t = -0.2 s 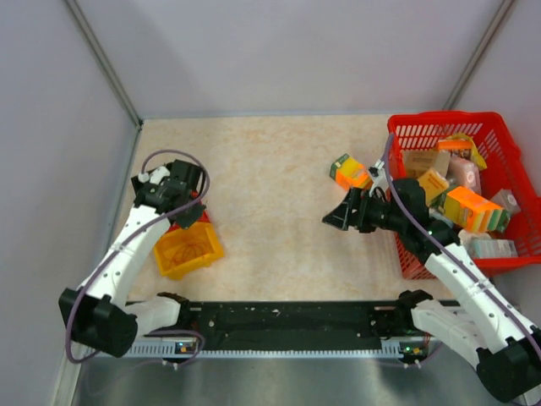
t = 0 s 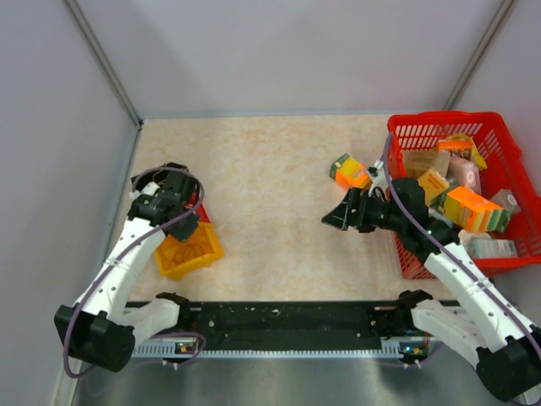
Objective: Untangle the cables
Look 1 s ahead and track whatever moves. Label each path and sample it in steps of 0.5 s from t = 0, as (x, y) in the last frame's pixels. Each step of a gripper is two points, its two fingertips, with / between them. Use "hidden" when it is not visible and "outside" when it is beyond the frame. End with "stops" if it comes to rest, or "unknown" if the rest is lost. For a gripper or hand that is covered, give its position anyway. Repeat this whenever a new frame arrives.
robot's left gripper: (191, 231)/(191, 231) (188, 248)/(189, 248) (170, 221)/(180, 199)

